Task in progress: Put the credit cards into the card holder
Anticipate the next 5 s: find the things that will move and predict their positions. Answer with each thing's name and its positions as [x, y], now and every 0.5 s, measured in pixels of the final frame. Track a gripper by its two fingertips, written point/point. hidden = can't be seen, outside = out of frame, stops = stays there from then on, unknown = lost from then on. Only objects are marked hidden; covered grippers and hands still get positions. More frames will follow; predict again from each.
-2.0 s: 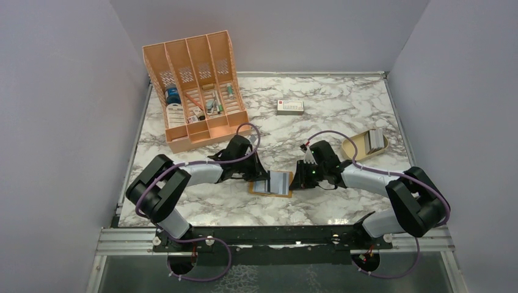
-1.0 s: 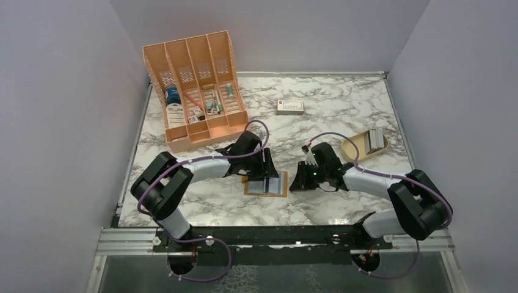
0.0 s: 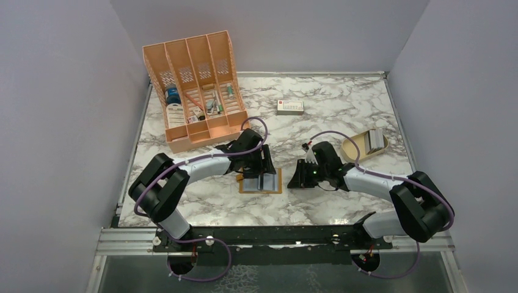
grey credit card with dark stripe: [266, 181] [270, 181] [271, 181] [272, 183] [272, 183] [272, 183] [273, 184] [274, 183] stops
robot's left gripper: [261, 176]/[275, 172] [263, 169]/[277, 165] [264, 174]/[278, 170] [268, 176]/[280, 172] [274, 179]/[286, 175] [267, 173]/[282, 170] [266, 176]/[281, 174] [269, 178]/[282, 175] [269, 178]/[284, 175] [253, 167]/[269, 165] [248, 179]/[264, 176]

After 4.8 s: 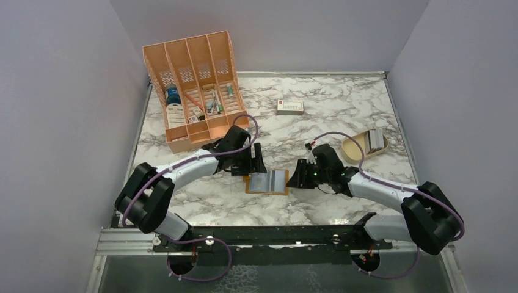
robot's left gripper: [249, 173]/[266, 171] [250, 181]/[266, 178] [252, 180]/[268, 177] [252, 182]/[267, 179] [254, 182]/[269, 179] [252, 182]/[267, 178] [257, 179]/[271, 175] [256, 180]/[271, 176] [256, 181]/[270, 177] [256, 181]/[270, 177] [261, 179]/[274, 174]

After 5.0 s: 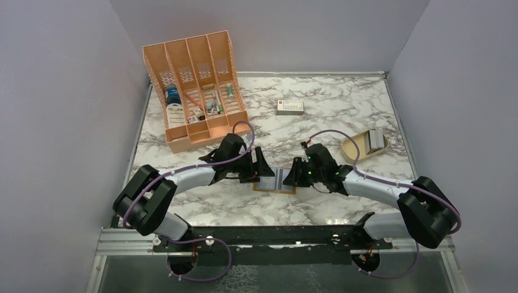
robot's left gripper: [261, 179]/[274, 174] [268, 177]/[280, 173] [278, 175]/[290, 171] [282, 180]/[294, 177] [268, 173]/[283, 173] [255, 165]/[270, 171] [246, 166]/[262, 174] stops
robot's right gripper: [284, 182]/[288, 183] [286, 175]/[290, 175] [299, 162]/[303, 162] [306, 153]/[311, 153] [314, 144]/[323, 143] [345, 131]/[356, 131] [361, 134]/[373, 133] [367, 139]/[379, 137] [372, 140]/[381, 139] [374, 139]/[378, 138] [373, 137]/[374, 137]

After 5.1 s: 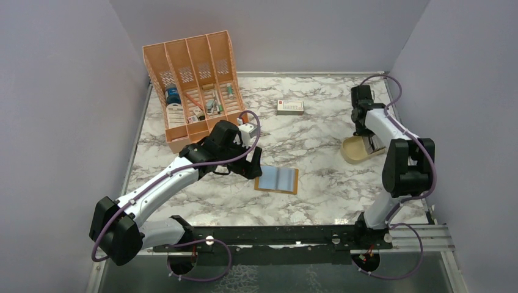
grey credit card with black stripe: [368, 141] [357, 138] [334, 143] [311, 152] [298, 165] [286, 175] stops
robot's left gripper: [244, 164]/[261, 173] [245, 168]/[259, 174] [255, 175]/[255, 175] [256, 180]/[256, 180] [258, 185]/[258, 185] [261, 188]/[261, 188] stops
robot's right gripper: [371, 135]/[372, 135] [364, 126]/[365, 126] [349, 130]/[350, 131] [313, 150]/[314, 150] [295, 165]/[296, 165] [291, 170]/[292, 170] stops

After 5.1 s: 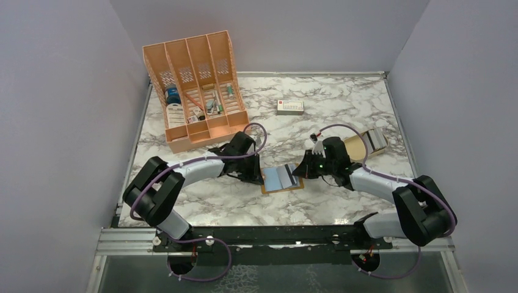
grey credit card with black stripe: [287, 176] [288, 177] [286, 177] [284, 177] [283, 178] [283, 178] [283, 178] [280, 180] stops
robot's left gripper: [262, 183]/[263, 183] [262, 182]/[264, 182] [262, 183]/[263, 183] [262, 183]/[264, 183] [268, 174]/[270, 174] [278, 176]/[278, 176] [273, 178]/[273, 178] stops
robot's right gripper: [293, 173]/[294, 173] [295, 175]/[296, 175] [292, 175]/[293, 175] [290, 173]/[290, 173] [289, 175]/[290, 175] [287, 174]/[292, 175] [284, 173]/[289, 174] [281, 176]/[285, 178] [281, 176]/[283, 179] [279, 174]/[280, 178] [281, 169]/[285, 172]

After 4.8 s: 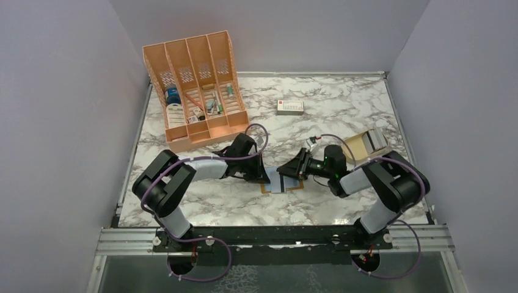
grey credit card with black stripe: [278, 181] [278, 181] [278, 181] [277, 178] [277, 174] [283, 171] [285, 173] [286, 176] stops
robot's right gripper: [277, 170]/[279, 172] [289, 187]/[293, 190] [281, 191]/[286, 194] [282, 188]/[283, 189] [282, 182]/[283, 182] [290, 176]/[290, 176] [291, 181]/[292, 181] [293, 182]/[294, 182] [292, 186]/[293, 186] stops

